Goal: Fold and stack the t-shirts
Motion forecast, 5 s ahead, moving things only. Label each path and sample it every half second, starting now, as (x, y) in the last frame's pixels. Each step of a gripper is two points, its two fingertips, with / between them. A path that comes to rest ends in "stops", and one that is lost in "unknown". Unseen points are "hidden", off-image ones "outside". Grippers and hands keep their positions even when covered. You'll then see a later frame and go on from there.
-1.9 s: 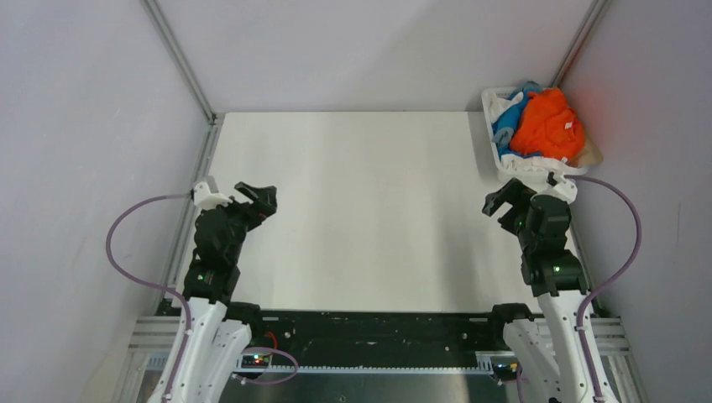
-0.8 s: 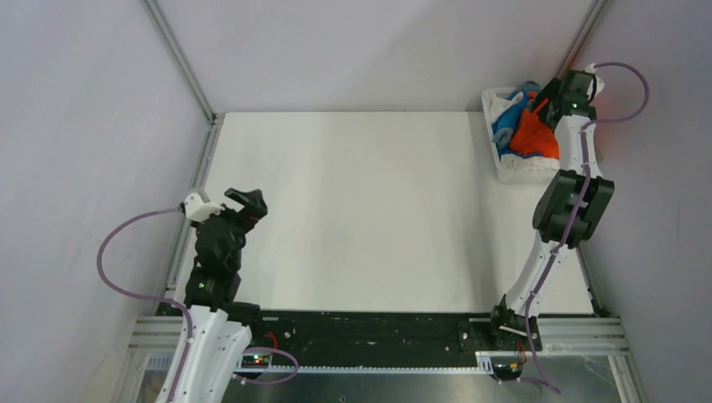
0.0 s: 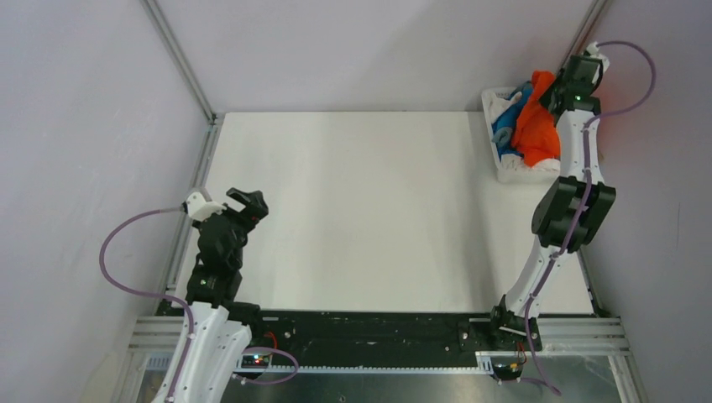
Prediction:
orange t-shirt: (542, 122) (503, 56) (430, 166) (406, 214) (404, 218) (404, 218) (406, 218) (394, 216) (358, 182) (344, 189) (355, 225)
robot's left gripper: (234, 211)/(257, 192) (237, 211)/(261, 193) (240, 206)/(260, 189) (279, 221)/(300, 208) (325, 202)/(352, 197) (340, 188)/(364, 179) (372, 188)/(372, 188) (342, 189)/(342, 189) (301, 150)/(301, 150) (195, 144)/(195, 144) (227, 122)/(227, 122)
robot's right gripper: (548, 99)/(548, 99) outside (417, 129)/(418, 128) (393, 200)/(425, 194) (435, 263)/(464, 268) (427, 273)/(457, 277) (427, 271)/(457, 276) (438, 271)/(438, 271) (450, 200)/(450, 200) (488, 158)/(488, 158) (473, 141)/(473, 141)

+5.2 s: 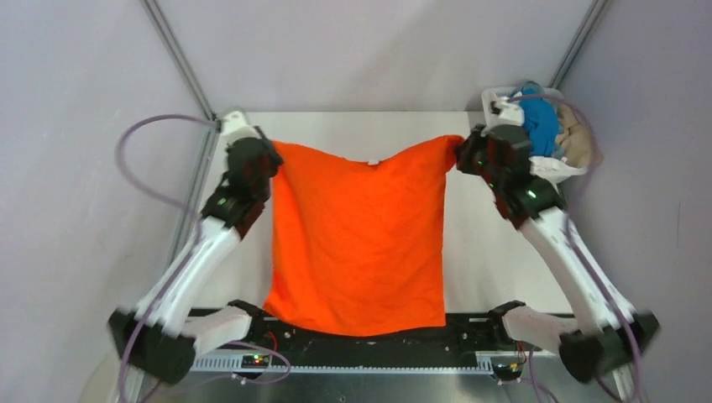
orange t-shirt: (360, 238) (369, 223) (369, 223) (373, 211) (389, 187) (389, 186) (388, 186) (387, 186) (379, 195) (375, 202) (375, 205)
robot's left gripper: (258, 146)/(269, 141) (279, 188)/(307, 177) (304, 237)/(332, 229) (344, 246)/(368, 236) (397, 232)/(423, 227) (280, 213)/(306, 198) (283, 234)/(302, 221) (300, 224)/(305, 222) (295, 247)/(295, 247) (307, 278)/(307, 278) (305, 281)/(305, 281)
robot's right gripper: (456, 149)/(458, 149) (425, 181)/(453, 189) (411, 244)/(439, 252) (383, 183)/(405, 194) (386, 150)/(408, 157) (447, 173)/(475, 184) (464, 213)/(491, 229) (468, 217)/(496, 233) (468, 232)/(496, 248) (454, 264)/(474, 277) (468, 266)/(476, 272)

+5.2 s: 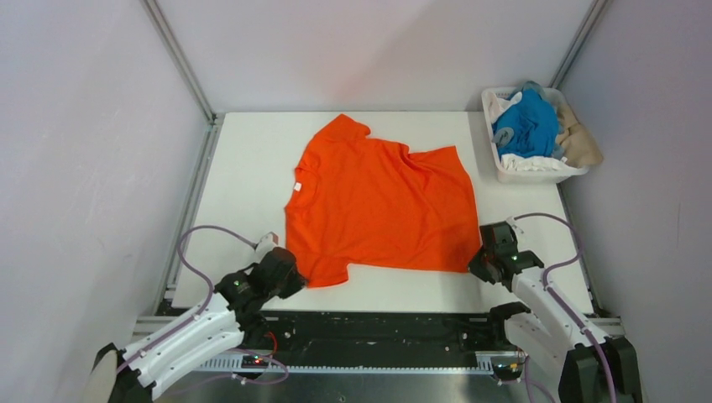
orange t-shirt: (375, 206) (378, 214) (379, 214) (379, 204) (378, 199) (378, 197) (376, 200) (373, 214) (370, 238) stops
robot's left gripper: (306, 280)/(306, 280) (312, 288)/(312, 288) (310, 258)/(310, 258) (312, 211)/(312, 211) (313, 196)/(313, 196) (296, 191)/(324, 180) (310, 218)/(337, 208) (300, 244)/(325, 231) (298, 256)/(321, 242) (313, 152)/(339, 141) (329, 155)/(349, 143)
robot's right gripper: (471, 269)/(471, 269) (464, 284)/(464, 284) (467, 268)/(467, 268) (464, 232)/(464, 232) (467, 219)/(467, 219) (457, 199)/(480, 219) (430, 212)/(455, 225) (422, 238)/(446, 251) (428, 252)/(453, 265) (455, 214)/(476, 234) (453, 213)/(475, 232)

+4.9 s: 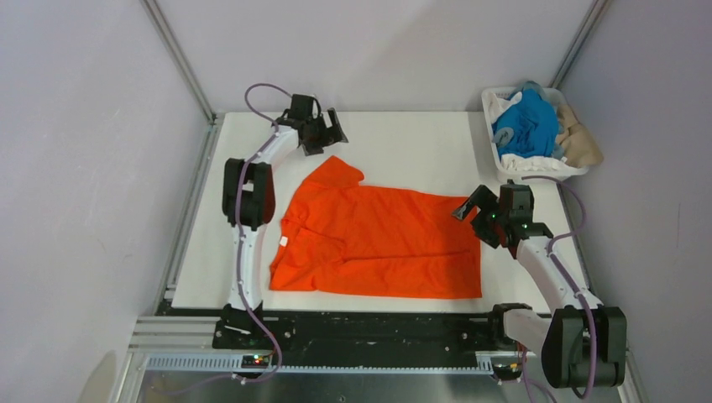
orange t-shirt: (370, 238) (370, 238) (370, 238) (370, 238) (370, 238) (372, 237) (377, 235) (381, 240) (385, 246) stops
robot's left gripper: (324, 150)/(346, 141) (330, 164)/(351, 153) (335, 167)/(337, 167) (339, 164)/(339, 164) (337, 169)/(337, 169) (336, 165)/(336, 165) (333, 156)/(333, 156) (335, 173)/(335, 173) (329, 206)/(329, 206) (319, 227)/(319, 227) (318, 229)/(318, 229)
robot's right gripper: (453, 213)/(475, 232) (453, 213)/(475, 231) (456, 213)/(479, 230) (461, 182)/(484, 197) (462, 189)/(482, 199) (466, 200)/(475, 205) (466, 193)/(466, 193) (459, 187)/(459, 187) (468, 202)/(468, 202) (474, 209)/(474, 209) (461, 189)/(461, 189)

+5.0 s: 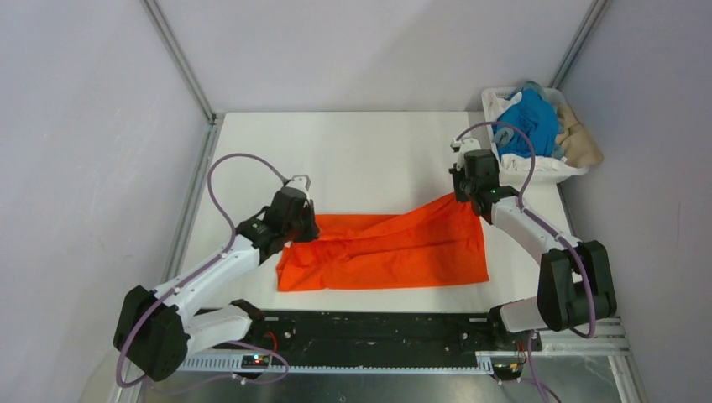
orange t-shirt: (388, 248) (385, 252) (383, 253) (383, 253) (383, 237) (382, 223) (369, 219) stops
robot's left gripper: (318, 229)/(318, 229) (321, 242)/(321, 242) (320, 286)/(344, 286) (321, 252)/(348, 250) (323, 229)/(347, 217) (363, 164)/(381, 149) (376, 155)/(391, 138) (333, 144)/(358, 138) (315, 278)/(341, 275) (328, 293)/(338, 292) (338, 296)/(338, 296)
robot's right gripper: (461, 187)/(461, 187) (462, 202)/(462, 202) (461, 226)/(493, 233) (457, 207)/(485, 220) (424, 227)/(449, 236) (371, 281)/(393, 275) (358, 275)/(380, 265) (392, 290)/(418, 280) (393, 313)/(414, 303) (392, 305)/(404, 300) (403, 308)/(404, 308)

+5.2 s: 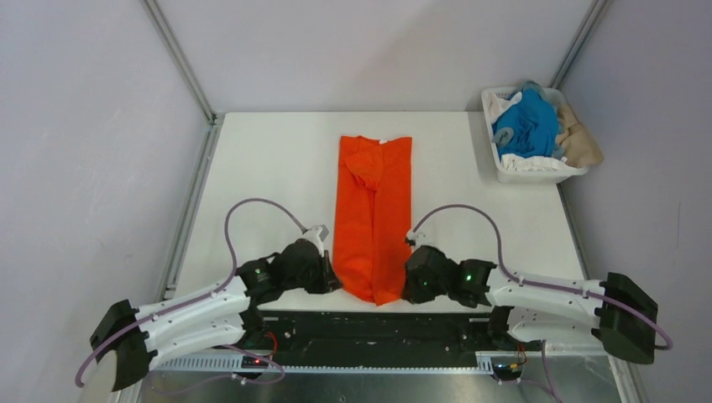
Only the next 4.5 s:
orange t-shirt: (373, 218) (374, 195) (372, 190) (372, 188) (372, 188) (372, 187) (368, 201) (363, 234) (361, 250) (360, 244)
robot's left gripper: (341, 284)/(341, 284) (349, 216)/(349, 216) (349, 195)/(349, 195) (333, 192)/(358, 187) (312, 226)/(339, 220) (325, 230)/(335, 227) (334, 235)/(334, 235) (319, 252)/(319, 252) (311, 247)/(311, 247) (328, 208)/(328, 208)
robot's right gripper: (403, 295)/(404, 294) (397, 224)/(397, 224) (399, 205)/(400, 205) (385, 193)/(409, 196) (384, 237)/(410, 235) (387, 246)/(404, 245) (395, 247)/(395, 247) (388, 286)/(388, 286) (392, 286)/(392, 286) (402, 255)/(402, 255)

